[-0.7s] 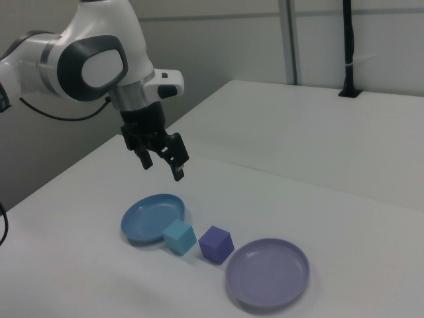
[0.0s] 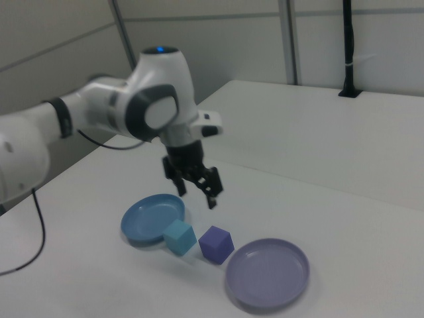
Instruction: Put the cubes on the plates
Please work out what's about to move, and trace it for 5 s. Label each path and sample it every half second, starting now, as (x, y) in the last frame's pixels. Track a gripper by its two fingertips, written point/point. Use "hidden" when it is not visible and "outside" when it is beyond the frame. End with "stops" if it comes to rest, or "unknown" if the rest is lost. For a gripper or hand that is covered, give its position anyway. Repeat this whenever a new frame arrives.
purple cube: (216, 245) (216, 245) (216, 245) (220, 246) (240, 248) (261, 251) (264, 255) (262, 260) stops
gripper: (212, 207)/(185, 196) (221, 231)/(195, 222) (229, 244)/(203, 238) (228, 248)/(206, 242) (220, 242)/(205, 236) (264, 248)/(248, 241) (269, 252)/(244, 241) (219, 226)/(194, 219) (191, 231)/(168, 224) (188, 239)/(165, 233) (187, 238)/(172, 234)

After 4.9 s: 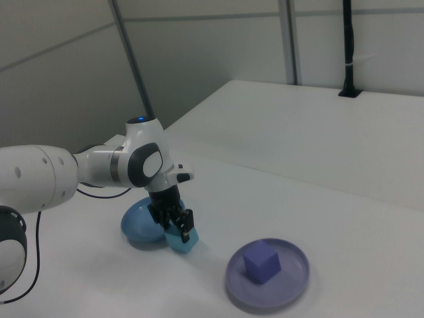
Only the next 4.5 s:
light blue cube: (182, 236) (169, 227) (157, 217) stops
gripper: (186, 241)/(171, 237) (167, 213)/(153, 209) (152, 218)/(137, 214) (152, 202)/(134, 195) (156, 192)/(137, 186) (180, 192)/(152, 183) (188, 186)/(160, 177) (194, 187)/(166, 176) (196, 189)/(169, 177) (199, 190)/(171, 178)

